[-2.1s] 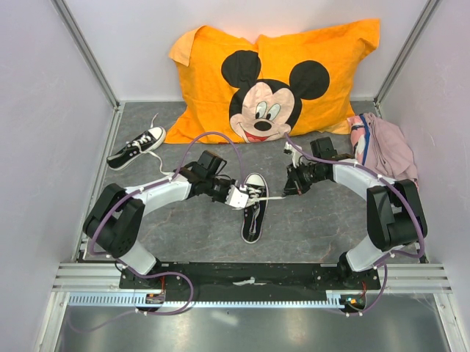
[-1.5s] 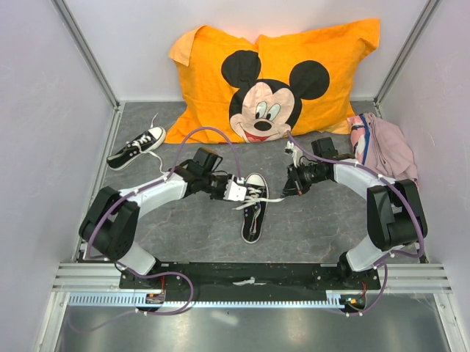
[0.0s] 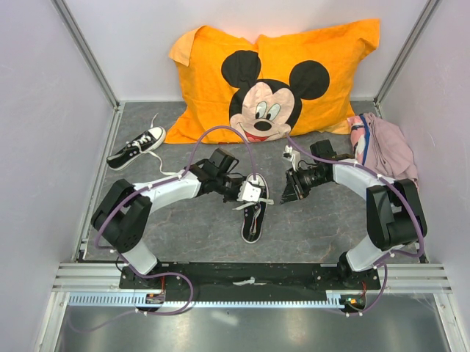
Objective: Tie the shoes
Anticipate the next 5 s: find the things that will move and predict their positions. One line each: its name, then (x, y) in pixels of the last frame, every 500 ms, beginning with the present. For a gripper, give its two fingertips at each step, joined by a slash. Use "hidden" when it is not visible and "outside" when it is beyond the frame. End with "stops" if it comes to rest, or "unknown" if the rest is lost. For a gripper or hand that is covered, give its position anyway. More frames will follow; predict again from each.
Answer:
robot's left gripper: (251, 198)/(250, 201) (249, 198)/(249, 198) (243, 198)/(243, 198) (234, 202)/(234, 202) (225, 204)/(225, 204) (218, 209)/(218, 209) (217, 210)/(217, 210) (218, 210)/(217, 213) (233, 184)/(231, 194) (248, 188)/(245, 198) (251, 194)/(250, 196)
robot's right gripper: (280, 202)/(281, 201) (278, 202)/(281, 199) (278, 202)/(281, 199) (278, 202)/(281, 199) (276, 202)/(280, 199) (268, 199)/(273, 196) (261, 201)/(266, 198) (262, 198)/(262, 198) (263, 196)/(263, 196) stops

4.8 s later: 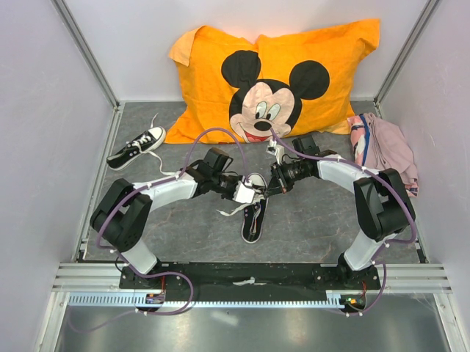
robot's left gripper: (251, 191)/(249, 198) (251, 195)/(250, 198) (247, 199)/(247, 199) (243, 199)/(243, 199) (243, 199)/(243, 199) (243, 199)/(243, 199) (243, 199)/(243, 199) (241, 198)/(241, 198) (240, 196)/(240, 196) (241, 197)/(241, 197) (242, 200)/(242, 200)
robot's right gripper: (265, 196)/(265, 196) (265, 194)/(265, 194) (273, 194)/(273, 194) (281, 195)/(281, 194) (270, 199)/(272, 186) (264, 202)/(262, 190) (259, 202)/(258, 194) (266, 195)/(266, 195) (272, 194)/(272, 194) (274, 193)/(274, 193) (272, 187)/(272, 187)

